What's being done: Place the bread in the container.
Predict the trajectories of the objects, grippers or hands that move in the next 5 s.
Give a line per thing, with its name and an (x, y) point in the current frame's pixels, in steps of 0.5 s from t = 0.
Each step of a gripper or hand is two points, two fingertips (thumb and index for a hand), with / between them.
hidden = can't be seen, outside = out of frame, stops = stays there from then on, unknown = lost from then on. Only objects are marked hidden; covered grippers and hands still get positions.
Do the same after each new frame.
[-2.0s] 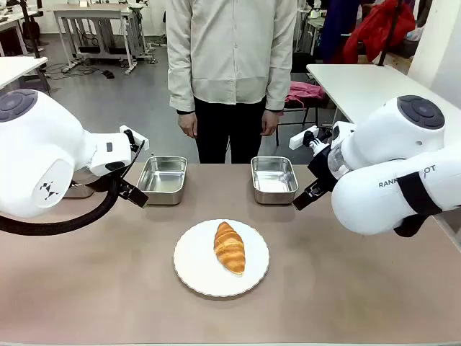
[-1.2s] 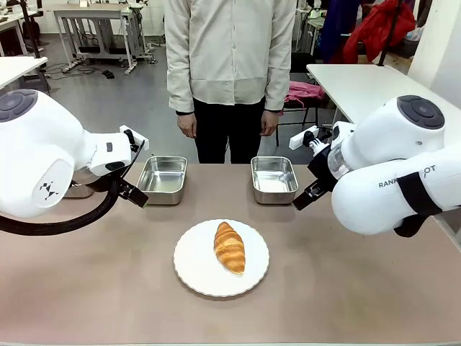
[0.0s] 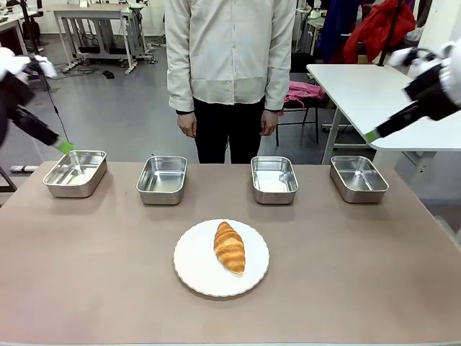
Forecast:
robot's left gripper: (73, 153)/(60, 140) (32, 146)/(30, 131) (29, 143)/(25, 129) (3, 127)/(2, 116) outside outside outside stops
robot's right gripper: (386, 131)/(366, 142) (415, 120)/(402, 133) (416, 122)/(403, 135) (445, 108)/(433, 119) (458, 105)/(445, 114) (460, 102)/(447, 110) stops

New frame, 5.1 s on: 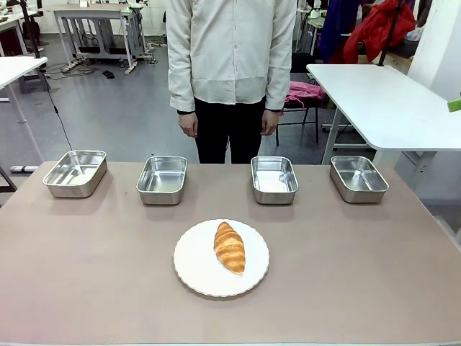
hand on the left: (196, 135)/(194, 138) (196, 135)/(193, 138) (195, 135)/(193, 138) (189, 138)/(185, 144) (179, 146)/(173, 154) (176, 150)/(170, 156) stops
hand on the right: (263, 132)/(261, 135) (263, 132)/(261, 135) (263, 132)/(261, 135) (263, 132)/(262, 134) (270, 131)/(268, 134) (286, 131)/(283, 134) (288, 131)/(284, 134) (276, 131)/(273, 133) (264, 130)/(262, 133) stops
robot's left gripper: outside outside outside outside outside outside outside outside (36, 102)/(25, 104) (141, 140)/(111, 143) (186, 184)/(154, 185)

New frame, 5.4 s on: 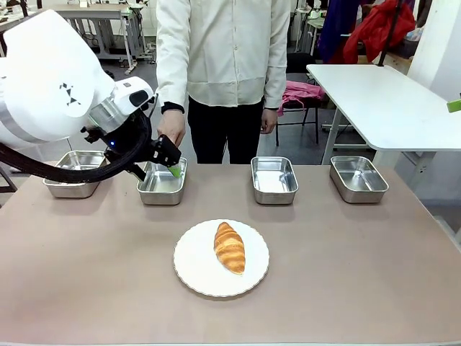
golden croissant: (230, 248) (230, 248) (230, 248) (230, 248) (230, 248) (230, 248) (230, 248) (231, 247) (222, 233) (180, 173) (138, 159)
robot's left gripper: (181, 176)/(149, 178) (224, 210)/(187, 214) (244, 228)/(207, 234) (247, 233)/(210, 238) (251, 243)/(215, 248) (252, 250)/(217, 254) (246, 251)/(222, 254) (244, 252)/(222, 254) (242, 246)/(223, 248) (202, 173)/(186, 173) (152, 161)/(138, 159)

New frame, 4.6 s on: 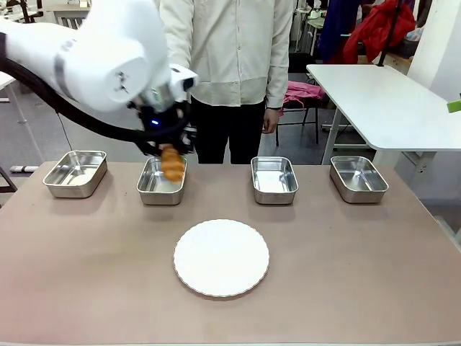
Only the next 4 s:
golden croissant: (171, 161) (139, 160) (147, 166) (156, 169) (160, 174) (161, 180) stops
hand on the left: outside (176, 149)/(169, 157) (176, 149)/(169, 157) (176, 148)/(169, 157) (176, 148)/(170, 157) (176, 148)/(170, 157) (177, 146)/(171, 155) (181, 138)/(176, 145) (190, 131)/(188, 133)
robot's left gripper: (186, 165)/(170, 165) (156, 165)/(142, 164) (162, 167)/(149, 166) (170, 171)/(157, 171) (176, 173)/(157, 172) (178, 169)/(151, 168) (179, 171)/(152, 169) (181, 164)/(153, 163) (174, 177)/(141, 174)

